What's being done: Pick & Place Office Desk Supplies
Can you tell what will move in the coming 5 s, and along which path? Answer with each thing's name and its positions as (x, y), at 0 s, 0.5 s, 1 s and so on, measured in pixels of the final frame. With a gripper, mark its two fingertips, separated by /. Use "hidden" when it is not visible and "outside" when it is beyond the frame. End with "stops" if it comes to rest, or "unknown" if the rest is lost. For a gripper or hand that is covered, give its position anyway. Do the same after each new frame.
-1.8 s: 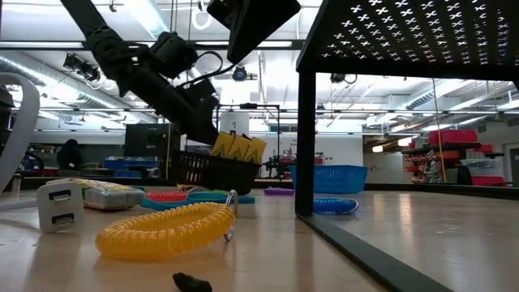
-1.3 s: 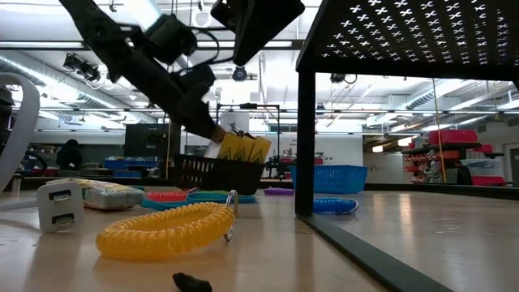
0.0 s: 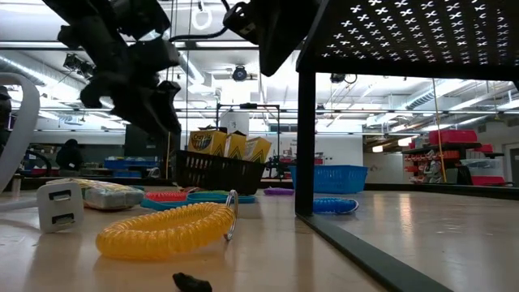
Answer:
black plastic basket: (219, 172) (223, 172) (221, 170) (213, 167) (204, 163) (209, 168) (213, 172) (214, 163) (222, 132) (230, 101) (230, 57)
yellow crayon box: (204, 153) (208, 153) (209, 153) (206, 154) (203, 155) (204, 155) (206, 155) (214, 148) (220, 115) (227, 83) hidden
yellow crayon box: (232, 157) (234, 157) (232, 156) (223, 156) (213, 156) (222, 157) (229, 158) (230, 151) (235, 120) (240, 89) hidden
yellow crayon box: (252, 159) (255, 159) (251, 159) (238, 158) (225, 157) (235, 159) (242, 160) (242, 154) (245, 124) (249, 94) hidden
robot's left gripper: (180, 134)/(165, 138) (180, 157)/(164, 166) (184, 154)/(181, 157) (183, 153)/(183, 154) (178, 154)/(178, 155) (182, 155)/(173, 160) (188, 167)/(177, 171) (202, 173)/(201, 174) (198, 158)/(198, 158) (218, 107)/(218, 107) (229, 48)/(229, 48)
robot's right gripper: (266, 68)/(264, 69) (269, 68)/(267, 69) (275, 70)/(273, 71) (275, 69)/(273, 70) (272, 68)/(270, 69) (272, 68)/(270, 69) (272, 68)/(270, 69) (278, 68)/(277, 69) (284, 68)/(283, 68) outside outside

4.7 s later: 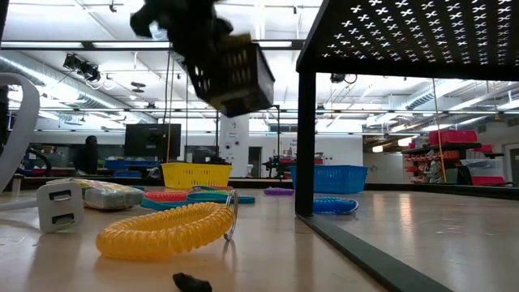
black plastic basket: (231, 79) (230, 42) (282, 20) (331, 13) (366, 8) (381, 7) (399, 8) (410, 8) stops
robot's left gripper: (227, 80)/(227, 80) (227, 40)/(227, 40) outside outside outside outside outside outside outside outside (215, 15)/outside
robot's right gripper: outside outside outside (410, 9)/(410, 9) (407, 16)/(407, 16) (403, 19)/(403, 19) (402, 20)/(402, 20) (402, 20)/(402, 20) (402, 20)/(402, 20) (403, 19)/(403, 19) (407, 17)/(407, 17)

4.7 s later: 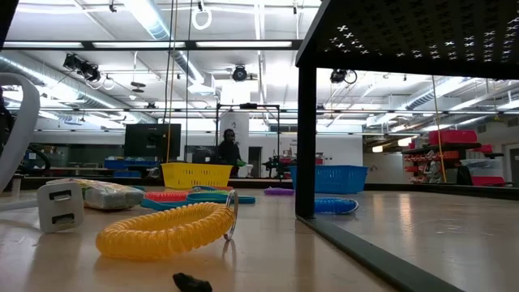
plastic-wrapped multicolour pack: (97, 194) (97, 194) (99, 193) (104, 192) (109, 191) (131, 138) (148, 99) hidden hidden hidden hidden
robot's left gripper: outside (191, 38)/(170, 26) (136, 145)/(109, 138) (115, 170)/(76, 162) (115, 200)/(80, 200) (117, 172)/(112, 173) (165, 57)/(161, 58) (218, 15)/(215, 16) outside outside outside

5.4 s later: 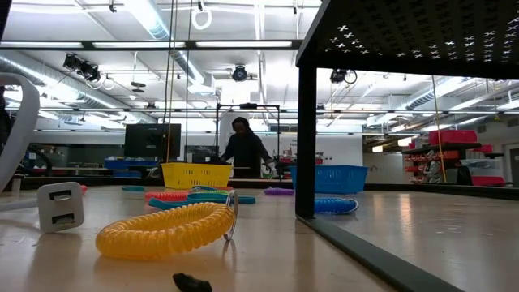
black plastic basket: (410, 8) (410, 8) (410, 8) (410, 8) (410, 8) (410, 8) (410, 8) (408, 8) (402, 8) (395, 8) (389, 8)
robot's right gripper: (402, 18)/(399, 22) (400, 14)/(397, 17) (400, 14)/(397, 18) (400, 14)/(397, 18) (435, 42)/(435, 42) outside outside outside outside outside outside

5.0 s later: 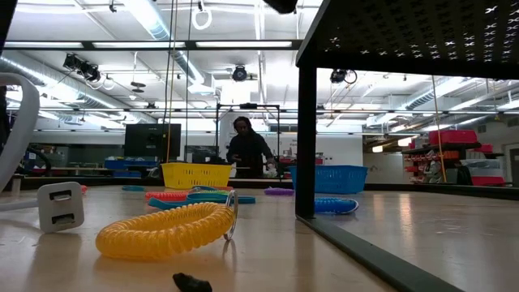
robot's left gripper: outside outside outside outside outside outside outside (267, 53)/(267, 53) (221, 142)/(222, 140) (225, 162)/(229, 163) (227, 188)/(230, 191)
robot's right gripper: outside (453, 0)/(453, 0) (450, 1)/(450, 1) outside (435, 3)/(435, 3) outside (409, 40)/(409, 40) outside outside outside outside/(424, 10)

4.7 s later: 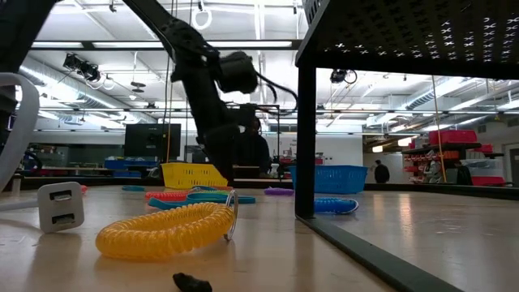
orange-red plastic clip: (217, 188) (219, 188) (225, 152) (208, 148) (199, 157) hidden hidden hidden hidden hidden hidden
robot's left gripper: (226, 177)/(230, 179) (229, 184)/(230, 185) (239, 146)/(239, 146) (220, 143)/(220, 143) (204, 153)/(205, 154) (204, 146)/(209, 148) (185, 130)/(188, 130) (187, 154)/(191, 149) (234, 149)/(238, 147) (228, 187)/(229, 189) (228, 194)/(228, 195)

